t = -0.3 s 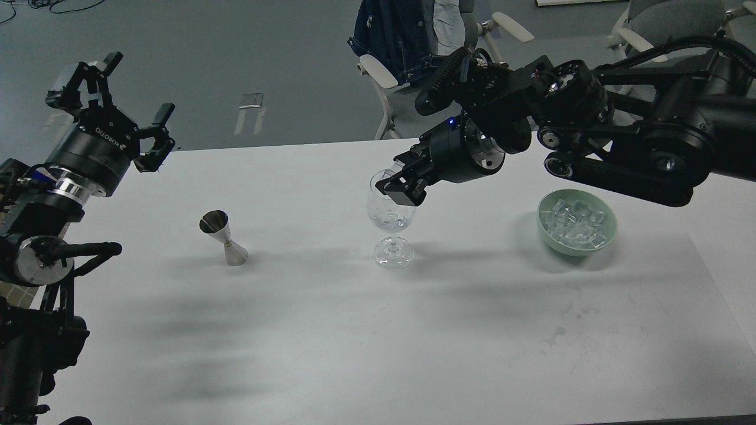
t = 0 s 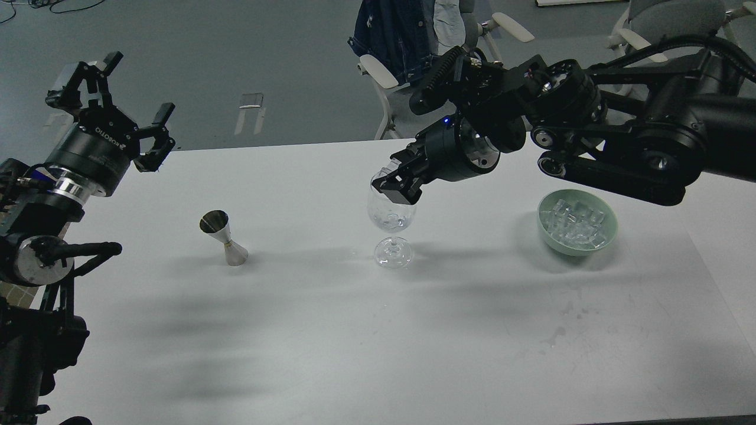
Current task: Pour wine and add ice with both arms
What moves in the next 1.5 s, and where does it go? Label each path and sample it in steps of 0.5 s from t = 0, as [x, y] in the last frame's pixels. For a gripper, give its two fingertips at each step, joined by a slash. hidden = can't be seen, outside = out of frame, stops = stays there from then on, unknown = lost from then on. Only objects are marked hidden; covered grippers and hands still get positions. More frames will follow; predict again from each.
clear ice cube: [385, 174] [388, 200] [390, 215] [390, 215]
robot's left gripper: [116, 55]/[166, 101] [115, 55]/[165, 101] [112, 54]/[163, 101] [88, 35]/[140, 85]
robot's right gripper: [382, 189]/[397, 169] [378, 193]/[401, 161] [366, 166]/[396, 128] outside

